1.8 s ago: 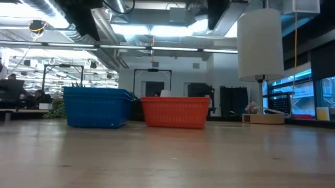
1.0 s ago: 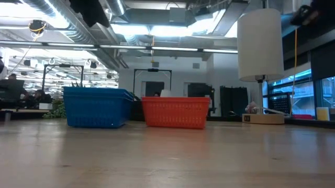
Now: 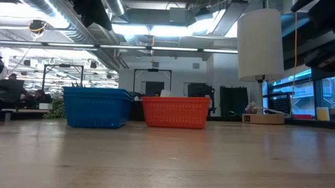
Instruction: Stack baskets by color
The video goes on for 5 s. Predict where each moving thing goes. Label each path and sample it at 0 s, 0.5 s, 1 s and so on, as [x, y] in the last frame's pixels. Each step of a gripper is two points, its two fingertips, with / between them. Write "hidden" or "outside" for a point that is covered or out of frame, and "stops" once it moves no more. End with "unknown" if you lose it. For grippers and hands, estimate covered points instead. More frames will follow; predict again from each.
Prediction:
red plastic basket: [175, 114] [175, 114] [175, 114] [175, 114] [175, 114] [175, 114] [175, 114] [175, 114] [178, 114] [186, 114] [193, 114]
red plastic basket: [176, 111] [176, 111] [176, 111] [176, 111] [176, 111] [176, 111] [176, 111] [176, 111] [178, 111] [186, 111] [193, 111]
red plastic basket: hidden hidden hidden hidden hidden hidden hidden [251, 37] [198, 63] [200, 72] [201, 76]
robot's left gripper: [111, 27]/[111, 25] [111, 28]/[111, 27] [111, 28]/[111, 27] [111, 28]/[111, 27] [111, 28]/[111, 27] [111, 28]/[111, 27] [110, 25]/[110, 23] [108, 21]/[106, 19] [108, 23]/[107, 21] [109, 26]/[109, 25] [109, 26]/[109, 25]
robot's right gripper: outside outside outside outside outside outside outside [217, 44]/[217, 44] [174, 59]/[174, 59] [185, 71]/[185, 71] [178, 68]/[178, 68]

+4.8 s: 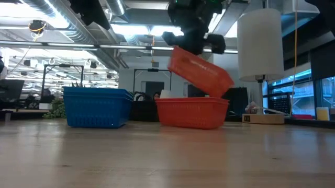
red plastic basket: [201, 72] [202, 83] [200, 91] [199, 100] [198, 108] stops
robot's left gripper: [109, 26]/[109, 25] [109, 26]/[109, 25] [109, 26]/[109, 25] [108, 27]/[108, 26] [104, 24]/[104, 23] outside outside outside outside [78, 3]/[78, 3] [88, 31]/[88, 31]
robot's right gripper: [180, 69]/[180, 69] [180, 80]/[180, 80] [179, 83]/[175, 82] [177, 64]/[173, 64] [184, 32]/[184, 32] outside outside outside outside [296, 1]/[296, 1] [278, 6]/[278, 6]

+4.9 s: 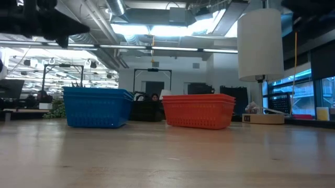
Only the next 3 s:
robot's left gripper: [87, 26]/[87, 26] [90, 44]/[90, 44] [90, 49]/[90, 49] stops
robot's right gripper: outside [269, 29]/[269, 29] [268, 39]/[268, 39] stops

